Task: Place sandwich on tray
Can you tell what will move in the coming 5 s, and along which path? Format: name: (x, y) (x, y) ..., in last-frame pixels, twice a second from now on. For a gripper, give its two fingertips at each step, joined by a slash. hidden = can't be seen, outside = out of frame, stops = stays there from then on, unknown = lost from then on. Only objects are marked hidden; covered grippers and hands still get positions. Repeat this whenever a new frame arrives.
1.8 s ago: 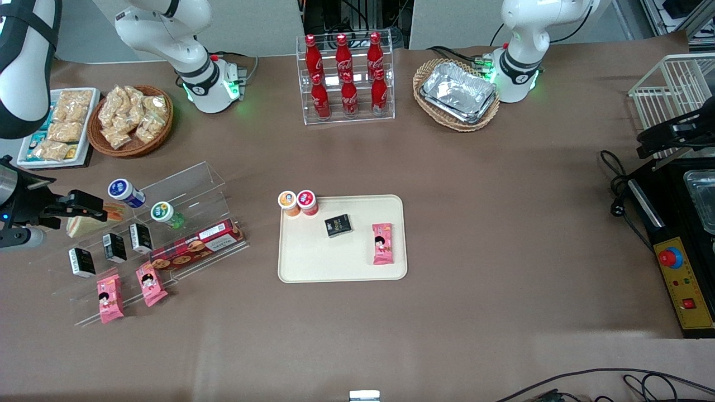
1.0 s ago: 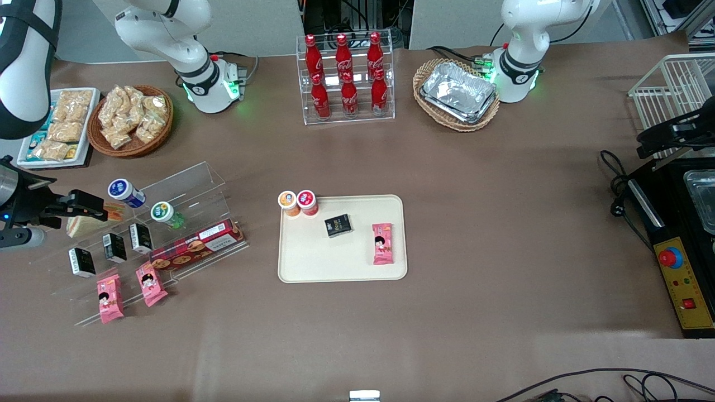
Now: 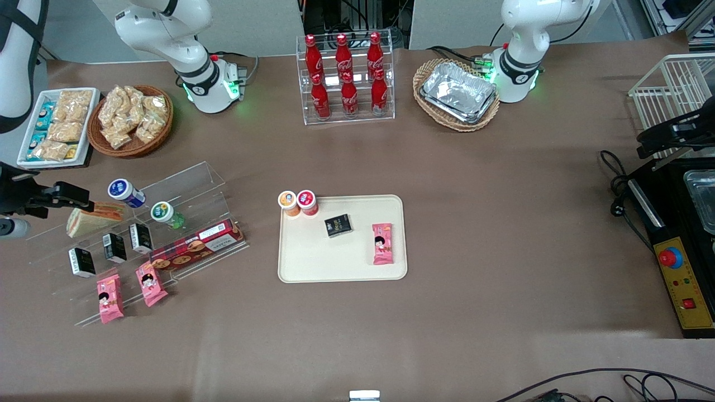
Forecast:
wrapped triangular sandwich: (92, 217) (92, 217) (92, 217) (92, 217) (92, 217) (92, 217) (92, 217) (92, 217) (92, 217) (92, 217) (75, 230)
gripper: (51, 213)/(93, 208) (39, 211)/(80, 207) (27, 208)/(67, 208) (26, 192)/(53, 214) (17, 184)/(35, 213) (39, 185)/(46, 217) (61, 191)/(66, 221) (76, 197)/(80, 227) (84, 199)/(88, 228) (89, 204)/(92, 226) (90, 213)/(92, 227)

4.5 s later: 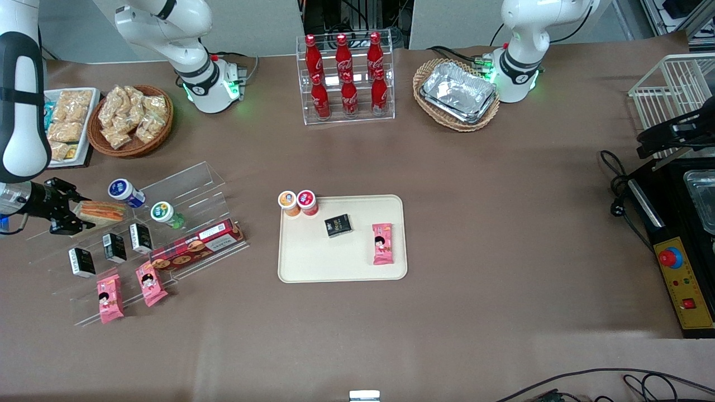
wrapped triangular sandwich: (92, 217) (74, 230) (57, 244) (59, 254) (127, 252) (194, 249) (261, 246) (301, 251) (314, 252) (316, 255) (317, 257)
gripper: (89, 204)/(92, 226) (90, 213)/(91, 227) (58, 232)/(63, 245) (46, 238)/(56, 246) (92, 233)/(108, 233) (173, 235)/(189, 227) (239, 235)/(251, 223) (279, 247)/(285, 234) (295, 251)/(299, 238) (302, 258)/(306, 245) (299, 266)/(308, 240)

